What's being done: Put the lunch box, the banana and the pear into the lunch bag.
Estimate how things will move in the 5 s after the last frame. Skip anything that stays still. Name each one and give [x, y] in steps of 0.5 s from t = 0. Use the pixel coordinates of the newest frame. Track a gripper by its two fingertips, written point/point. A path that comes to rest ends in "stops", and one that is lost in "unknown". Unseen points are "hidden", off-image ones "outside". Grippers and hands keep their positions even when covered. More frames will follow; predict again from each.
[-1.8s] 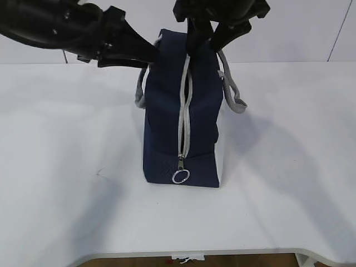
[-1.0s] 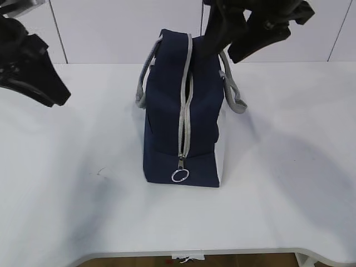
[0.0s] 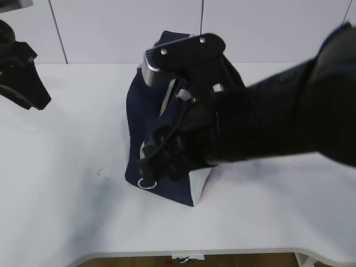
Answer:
robot's right gripper: [148, 153]/[172, 138] [144, 166]/[170, 151] [96, 209]/[123, 188] [97, 243]/[121, 223] [116, 230]/[137, 216] [129, 211]/[151, 197] [154, 177]/[175, 166] [151, 194]/[172, 181] [146, 193]/[166, 179] [137, 190]/[157, 175] [134, 191]/[152, 178]

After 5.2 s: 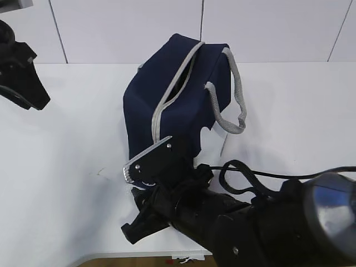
robot's right gripper: [136, 196]/[153, 182] [136, 190]/[153, 178] [138, 188]/[151, 178] [141, 187]/[154, 178] [140, 181]/[153, 172] [141, 187]/[153, 178] [141, 190]/[153, 182] [145, 187]/[149, 184] [146, 189]/[146, 189] [144, 198]/[144, 198] [139, 197]/[139, 197]

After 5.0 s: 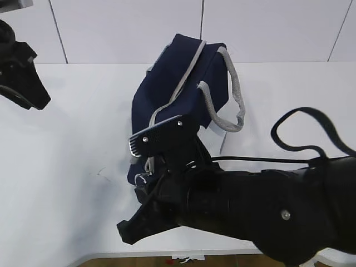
navy lunch bag with grey handles: [180, 115] [176, 117] [172, 118] [171, 119] [171, 117] [170, 115] [170, 109] [171, 107] [172, 107] [168, 110] [162, 114]
robot's left gripper: [37, 105]/[48, 106] [37, 105]/[48, 106] [38, 105]/[49, 106] [38, 105]/[50, 106] [44, 104]/[55, 105] [59, 98]/[68, 100] [83, 103]/[92, 107] [109, 87]/[119, 92] [126, 93]/[135, 97] [131, 105]/[131, 105] [103, 115]/[103, 115]
robot's right gripper: [139, 196]/[139, 196] [139, 181]/[139, 181] [126, 160]/[126, 160] [131, 136]/[131, 136] [136, 110]/[136, 110] [139, 92]/[139, 92] [143, 68]/[143, 68] [147, 62]/[147, 62] [148, 54]/[148, 54] [148, 47]/[148, 47] [145, 41]/[145, 41]

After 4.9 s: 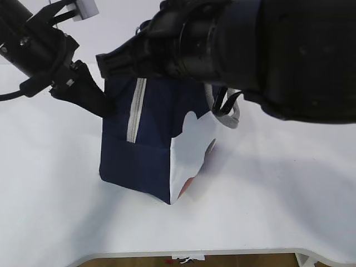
navy lunch bag with grey handles: [165, 113] [154, 116] [154, 116] [156, 113] [157, 112] [159, 110] [168, 104] [195, 91] [186, 92] [177, 99] [177, 100]
robot's left gripper: [108, 117]/[108, 117] [91, 110]/[91, 110] [88, 110]/[88, 110] [90, 107]/[90, 107] [86, 109]/[86, 109] [90, 105]/[90, 105] [87, 97]/[87, 97] [73, 103]/[73, 103] [83, 65]/[92, 72] [84, 47]/[94, 56] [112, 19]/[119, 26]
robot's right gripper: [145, 44]/[145, 44] [161, 30]/[161, 30] [198, 19]/[198, 19] [219, 18]/[219, 18] [216, 18]/[217, 18] [225, 14]/[225, 14] [235, 25]/[236, 25] [236, 17]/[236, 17] [201, 11]/[201, 11] [191, 26]/[191, 26] [192, 32]/[192, 32]

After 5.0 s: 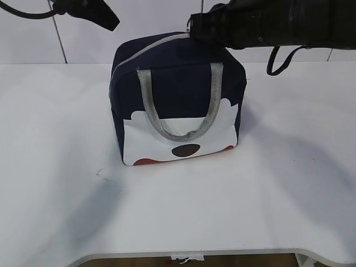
navy lunch bag with grey handles: [177, 100] [177, 100] [177, 100] [176, 100] [174, 101] [173, 102] [173, 103] [171, 102] [169, 101] [167, 100] [166, 99]
robot's left gripper: [112, 19]/[119, 26] [131, 24]/[137, 29] [136, 24]/[144, 28] [136, 16]/[147, 25] [130, 19]/[140, 30] [143, 24]/[152, 35] [150, 35]/[158, 47] [152, 51]/[156, 57] [149, 54]/[150, 55] [147, 51]/[147, 52] [145, 51]/[145, 52]
robot's right gripper: [192, 32]/[192, 32] [188, 52]/[188, 52] [187, 52]/[187, 52] [186, 53]/[186, 53] [180, 58]/[180, 58] [178, 65]/[178, 65] [179, 65]/[179, 65] [178, 65]/[178, 65] [181, 59]/[181, 59] [196, 48]/[196, 48] [209, 42]/[209, 42]

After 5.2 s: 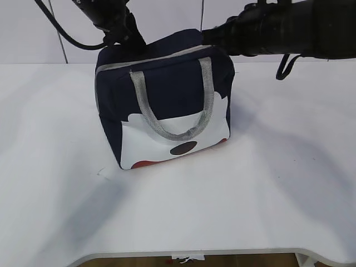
navy lunch bag with grey handles: [165, 98] [168, 98] [168, 98] [164, 98] [165, 100] [165, 100] [162, 100] [159, 102] [158, 100] stops
robot's left gripper: [143, 51]/[144, 51] [146, 48]/[146, 49] [144, 48]/[145, 49] [139, 39]/[139, 40] [141, 48]/[141, 48] [139, 48]/[140, 48] [139, 35]/[140, 35] [138, 36]/[138, 37] [141, 29]/[147, 33] [157, 0]/[171, 8] [177, 8]/[189, 21]
robot's right gripper: [219, 40]/[219, 40] [235, 38]/[235, 38] [238, 50]/[238, 50] [236, 55]/[236, 55] [242, 51]/[242, 51] [235, 50]/[235, 50] [240, 52]/[240, 52] [231, 73]/[231, 73] [225, 50]/[225, 50] [221, 47]/[221, 47] [221, 47]/[221, 47]

